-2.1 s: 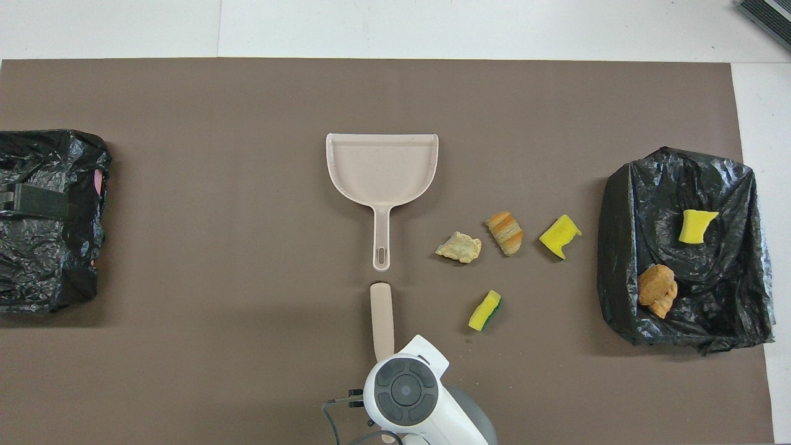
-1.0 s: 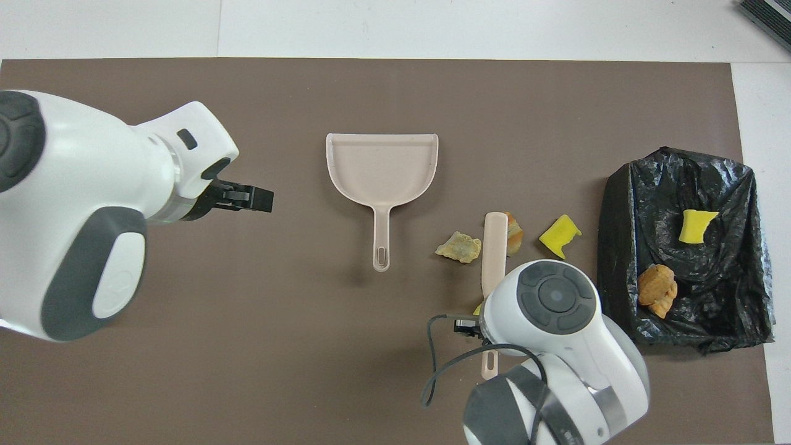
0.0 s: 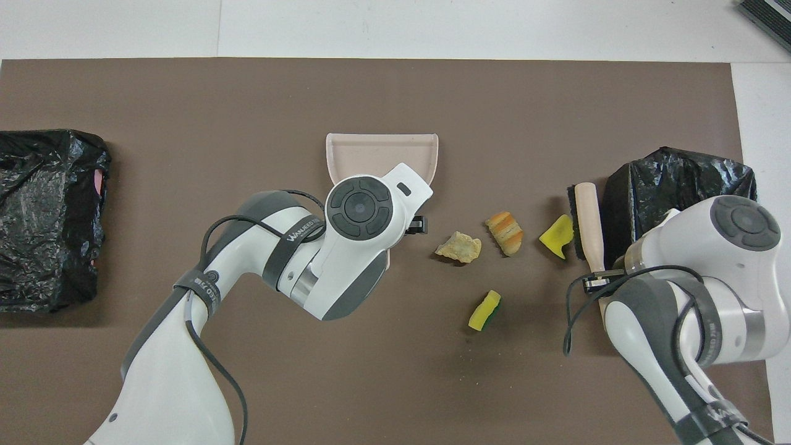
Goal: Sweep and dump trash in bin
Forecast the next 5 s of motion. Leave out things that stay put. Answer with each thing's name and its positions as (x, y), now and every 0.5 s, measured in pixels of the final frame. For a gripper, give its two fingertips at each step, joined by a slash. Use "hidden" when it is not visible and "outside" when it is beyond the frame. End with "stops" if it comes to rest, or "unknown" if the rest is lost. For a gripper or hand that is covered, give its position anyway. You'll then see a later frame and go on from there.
beige dustpan: (382, 180) (382, 180) (374, 168) (343, 148) (278, 165) (265, 197) (297, 257) (308, 263) (314, 265) stops
beige hand brush: (593, 257) (574, 264) (533, 275) (502, 281) (521, 279) (525, 285) (556, 333) (547, 343) (528, 331) (479, 300) (424, 293)
pale bread chunk: (459, 248) (459, 248) (452, 249) (421, 252) (417, 252) (417, 252) (417, 252) (417, 252) (417, 252) (414, 252) (362, 258)
orange striped bread piece: (504, 232) (504, 232) (488, 233) (451, 238) (446, 239) (446, 239) (446, 239) (446, 239) (446, 239) (441, 237) (384, 223)
yellow sponge piece: (559, 235) (545, 240) (509, 251) (473, 258) (482, 256) (482, 256) (482, 256) (482, 256) (482, 256) (464, 248) (402, 240)
yellow and green sponge piece: (486, 310) (486, 310) (486, 310) (489, 312) (505, 321) (509, 321) (509, 321) (509, 321) (500, 320) (454, 299) (405, 299)
robot's left gripper: (409, 226)/(363, 226) (411, 243)/(371, 242) (381, 228)/(366, 227) (333, 212)/(317, 206) (225, 216)/(211, 203) (182, 253)/(177, 236) (223, 274)/(222, 258) (234, 278)/(233, 261) (240, 283)/(239, 268) stops
robot's right gripper: (604, 292)/(591, 293) (595, 299)/(583, 300) (550, 306)/(538, 309) (509, 318)/(497, 320) (534, 317)/(521, 318) (551, 336)/(538, 337) (567, 372)/(554, 372) (562, 389)/(549, 389) (524, 368)/(511, 365) (478, 339)/(465, 337) (416, 334)/(404, 334)

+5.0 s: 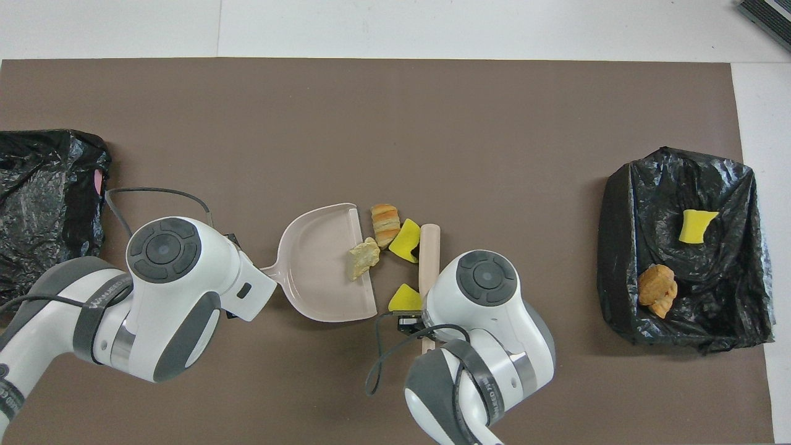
beige dustpan: (318, 266) (318, 266) (318, 262) (319, 261) (320, 260) (320, 260) (320, 260) (320, 259) (320, 258) (313, 249) (289, 220)
beige hand brush: (428, 293) (372, 298) (382, 314) (402, 314) (451, 280) (421, 268) (394, 258) (359, 269) (352, 267) (366, 270) (410, 278)
pale bread chunk: (363, 257) (341, 272) (334, 274) (334, 272) (335, 271) (335, 270) (335, 269) (325, 281) (324, 281) (319, 270) (302, 239)
orange striped bread piece: (386, 224) (361, 211) (360, 215) (360, 215) (358, 214) (353, 215) (349, 215) (323, 231) (319, 233) (310, 222) (282, 192)
yellow sponge piece: (405, 240) (351, 239) (334, 243) (332, 237) (331, 235) (331, 235) (330, 235) (312, 257) (310, 260) (302, 250) (278, 223)
yellow and green sponge piece: (405, 299) hidden (388, 290) (388, 285) (391, 277) (386, 280) (381, 282) hidden hidden hidden (326, 205)
robot's right gripper: (421, 333)/(408, 333) (363, 345)/(350, 344) (390, 362)/(376, 363) (443, 355)/(429, 357) (474, 313)/(461, 317) (453, 289)/(441, 293) (397, 299)/(385, 303) (362, 314)/(349, 315) (358, 307)/(344, 307) (396, 305)/(382, 304) (439, 315)/(424, 316)

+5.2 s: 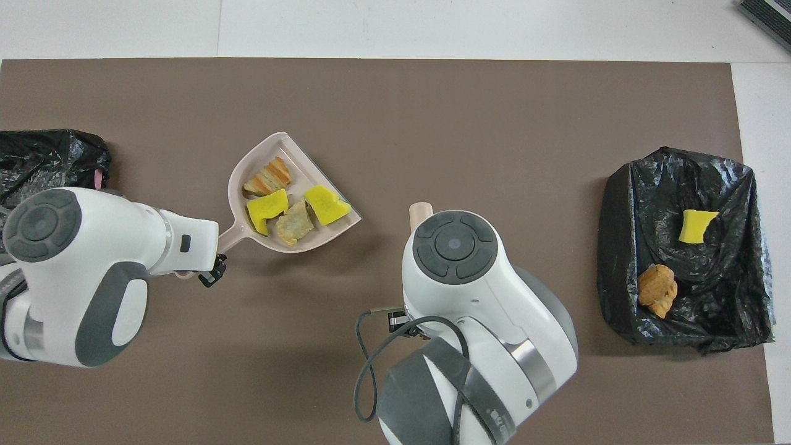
beige dustpan: (278, 205) (190, 185) (105, 183) (23, 182) (4, 214) hidden hidden hidden hidden hidden (10, 185)
beige hand brush: (431, 282) (394, 332) (372, 344) (352, 356) stops
pale bread chunk: (293, 224) (213, 200) (118, 199) (28, 198) hidden hidden hidden hidden (17, 215) (18, 215) hidden
orange striped bread piece: (268, 177) (179, 161) (86, 157) (0, 155) hidden hidden hidden (0, 199) hidden hidden hidden
yellow sponge piece: (266, 209) (181, 194) (88, 191) (0, 189) hidden hidden hidden hidden (6, 180) (6, 180) hidden
yellow and green sponge piece: (326, 205) (244, 175) (149, 172) (57, 171) (17, 211) (1, 254) (6, 244) (10, 236) (13, 241) stops
robot's left gripper: (215, 253)/(205, 240) (128, 251)/(114, 241) (12, 252)/outside outside outside outside outside outside outside outside outside
robot's right gripper: (442, 329)/(427, 330) (410, 374)/(396, 376) (365, 401)/(352, 402) (361, 398)/(347, 399) (366, 398)/(344, 400) (381, 388)/(329, 390) (437, 336)/(379, 343) (502, 276)/(445, 286) (590, 227)/(534, 242) (660, 206)/(601, 218) (705, 204)/(643, 210)

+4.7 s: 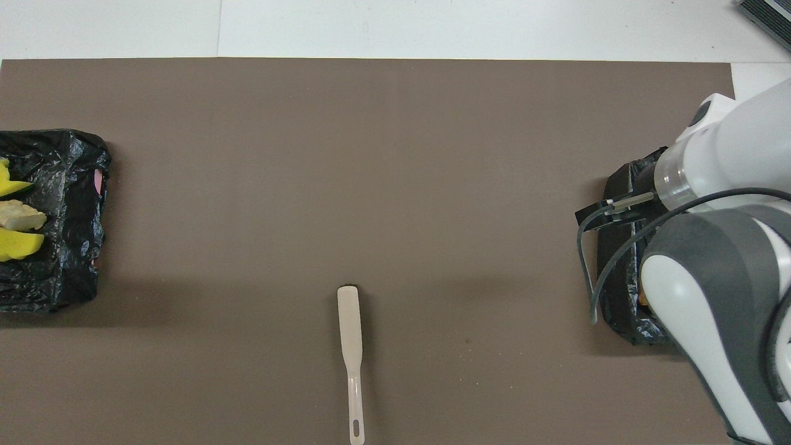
beige dustpan: hidden (11, 185) (58, 172) (272, 158) (327, 158) (358, 173) (362, 179) stops
robot's left gripper: outside outside (65, 252)/(44, 243) (269, 236)/(249, 233) (360, 226)/(344, 226) (365, 231)/(350, 231) (373, 238)/(345, 237) (341, 213)/(292, 217) (242, 206)/(185, 215) (140, 226)/(79, 235) (57, 217)/outside
robot's right gripper: (676, 204)/(616, 214) (727, 206)/(665, 208) (767, 215)/(700, 215) (787, 231)/(720, 228) (782, 232)/(715, 230) stops

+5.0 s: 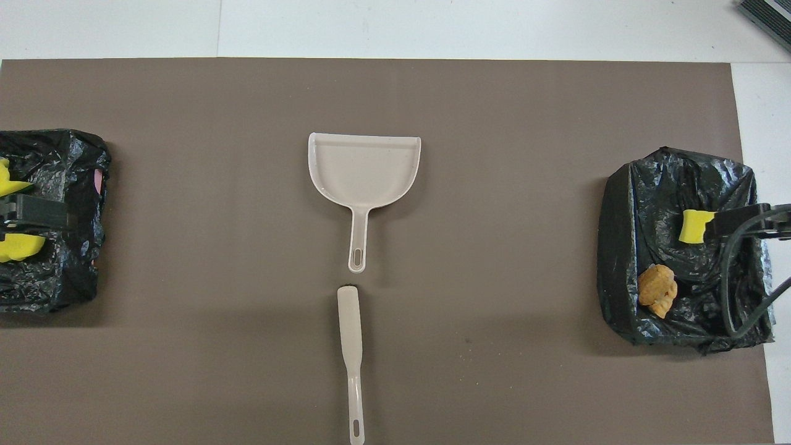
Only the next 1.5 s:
robot's left gripper: (53, 216)/outside (40, 204)/outside stops

